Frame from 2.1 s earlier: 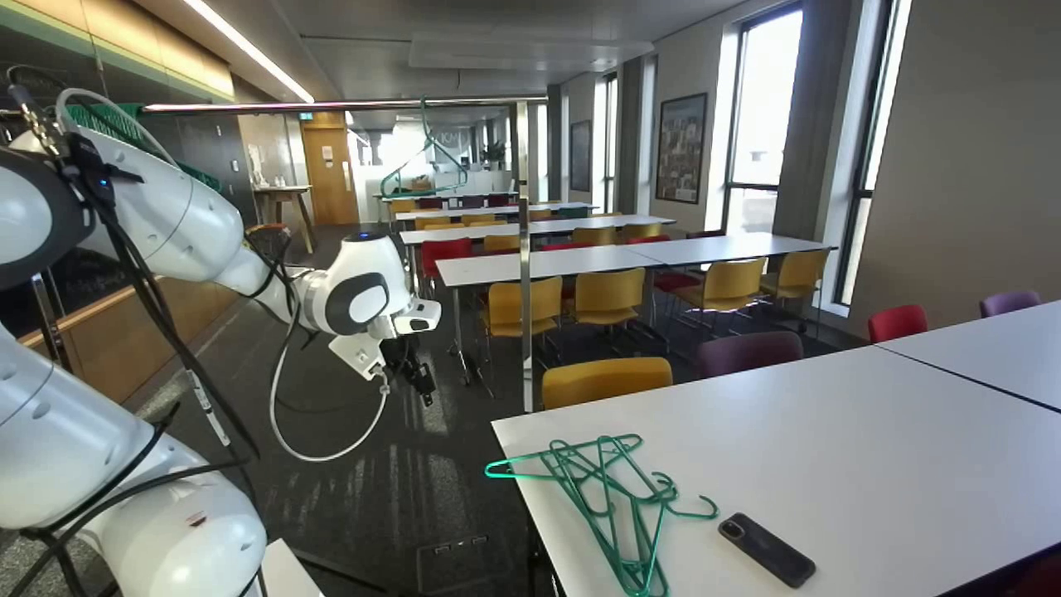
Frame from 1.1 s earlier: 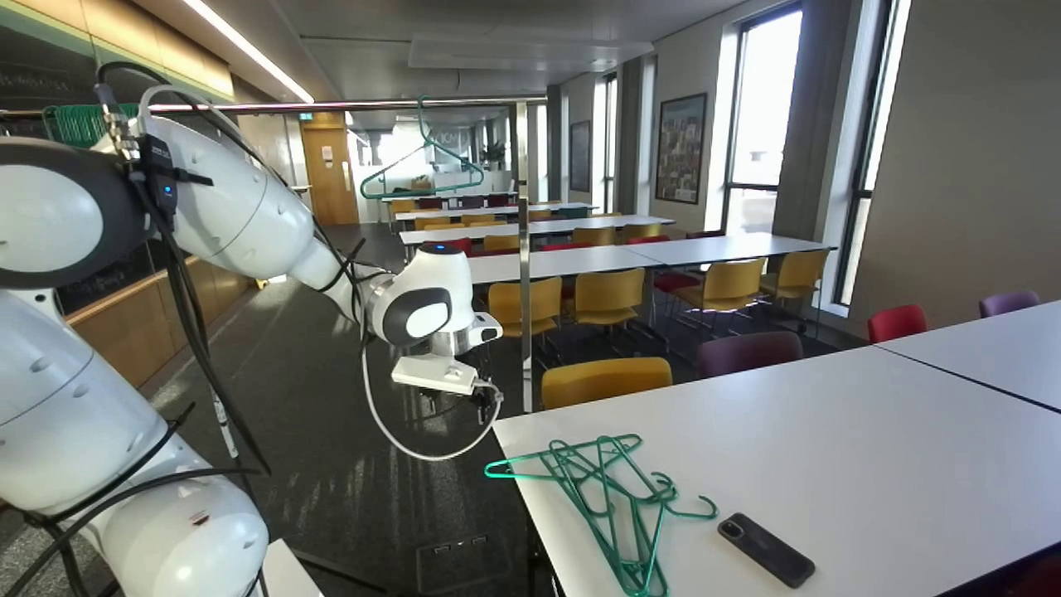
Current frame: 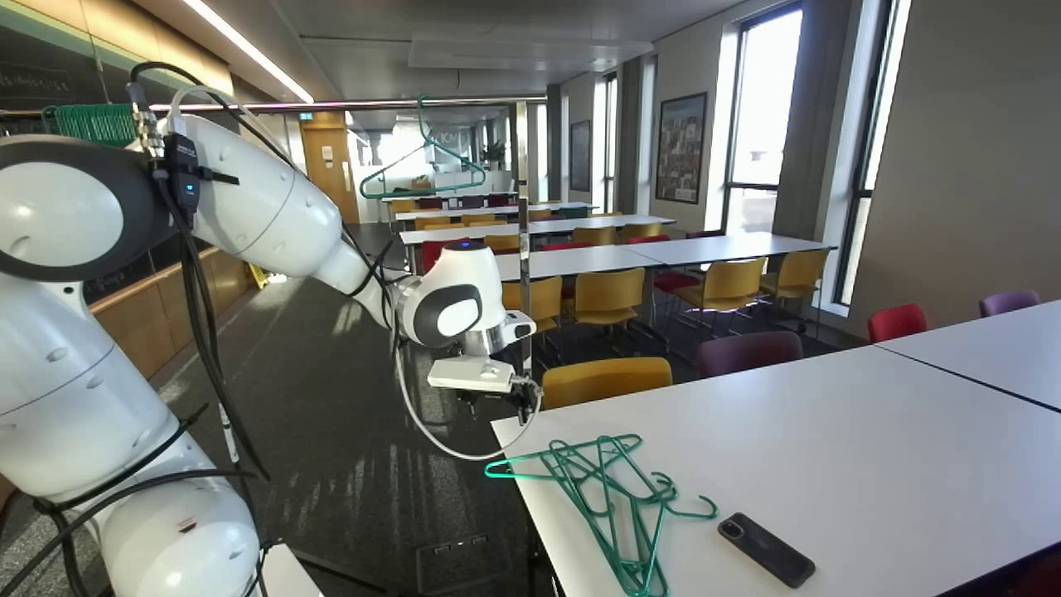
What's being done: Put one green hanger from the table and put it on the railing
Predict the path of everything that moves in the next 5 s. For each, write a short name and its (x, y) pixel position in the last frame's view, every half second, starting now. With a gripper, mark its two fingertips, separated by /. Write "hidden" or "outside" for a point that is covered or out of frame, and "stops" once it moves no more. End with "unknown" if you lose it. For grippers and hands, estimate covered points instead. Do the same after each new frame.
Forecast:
gripper: (522, 422)/(480, 418) (571, 430)/(528, 426) (602, 457)/(560, 452) (606, 462)/(564, 457) (606, 465)/(564, 460) (633, 486)/(590, 484) (638, 486)/(596, 486) (629, 490)/(589, 491) (631, 495)/(590, 495) (623, 498)/(603, 499) (616, 498)/(612, 498)

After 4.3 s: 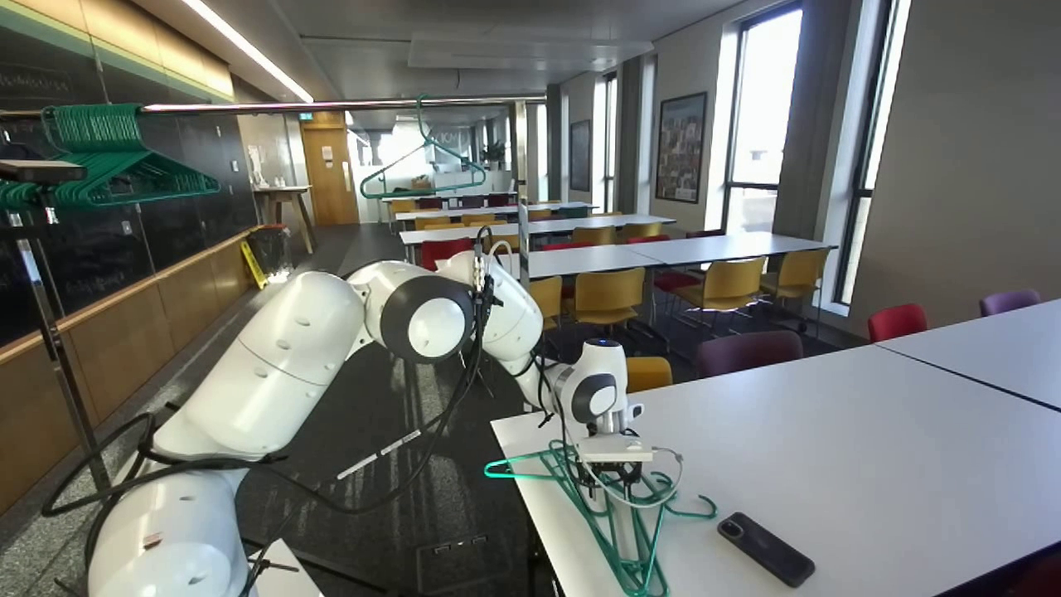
green plastic hanger: (642, 509) (645, 511) (649, 509) (665, 476) (675, 432) (657, 383) (623, 332) (602, 298) (583, 275) (569, 271) (566, 265)
gripper: (627, 498)/(597, 498) (617, 498)/(611, 498) (619, 497)/(615, 497) (638, 463)/(634, 463) (654, 434)/(650, 436) (627, 387)/(624, 389) (588, 341)/(585, 344) (582, 308)/(580, 312) (570, 281)/(570, 285) (562, 286)/(562, 290) (562, 291)/(562, 295)

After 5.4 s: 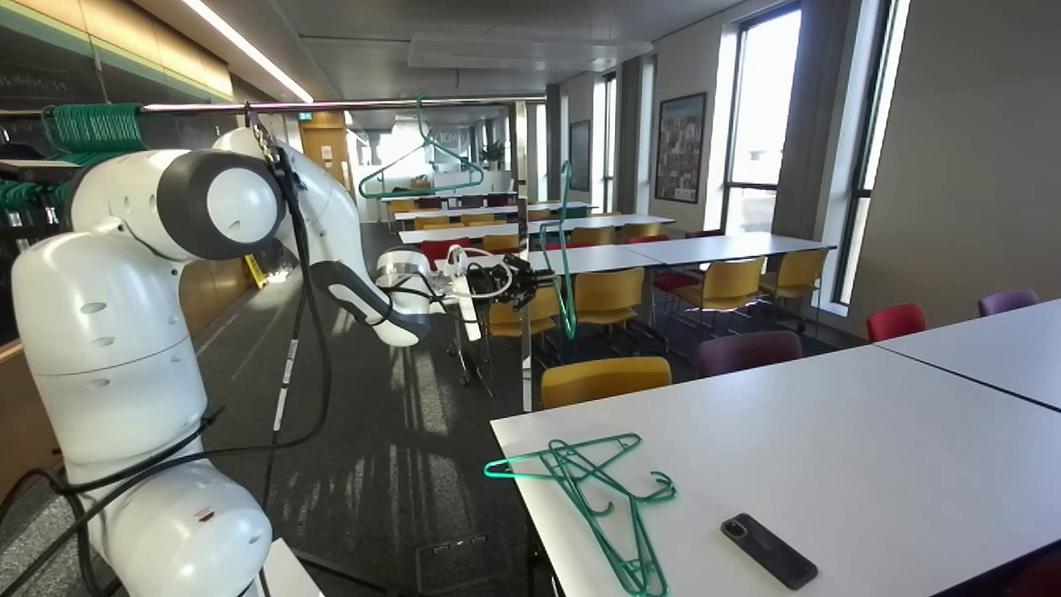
green plastic hanger: (560, 250) (501, 185) (504, 167) (495, 148) (486, 133) (487, 137) (490, 147) (487, 153) (482, 156) (474, 157) (473, 158)
gripper: (556, 276)/(557, 280) (503, 210)/(504, 214) (505, 198)/(506, 202) (499, 180)/(501, 184) (493, 163)/(494, 167) (495, 142)/(497, 145) (502, 167)/(504, 171) (505, 176)/(509, 183) (480, 170)/(493, 195) (452, 159)/(471, 186) (443, 174)/(453, 197)

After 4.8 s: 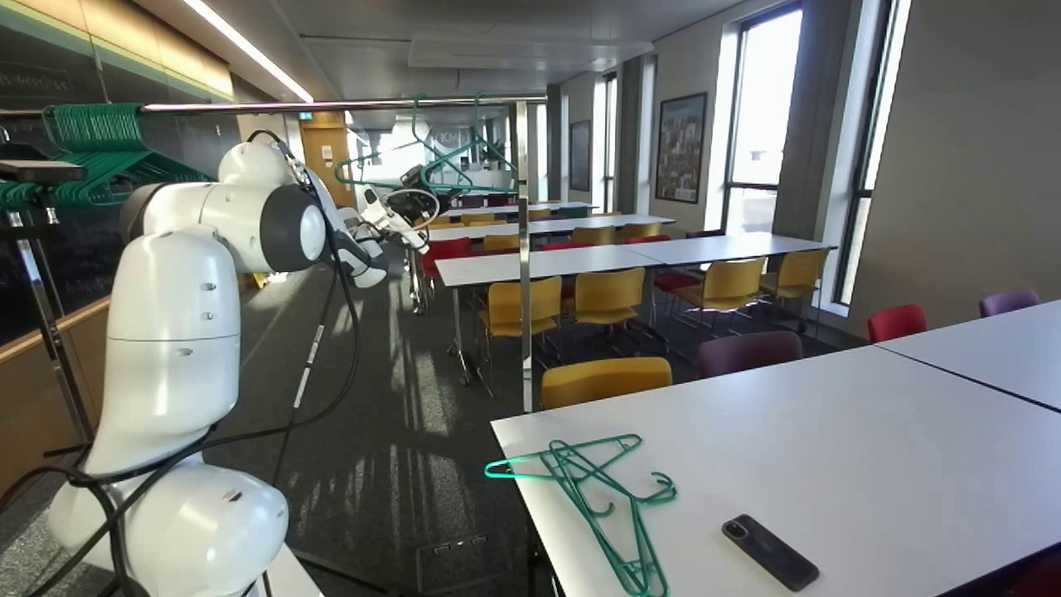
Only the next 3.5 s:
green plastic hanger: (469, 158) (479, 158) (487, 157) stops
gripper: (445, 162)/(461, 186) (445, 205)/(445, 224) (463, 277)/(449, 289) (456, 312)/(429, 315) (453, 372)/(426, 368) (438, 373)/(409, 369) (437, 355)/(405, 358) (431, 355)/(395, 358)

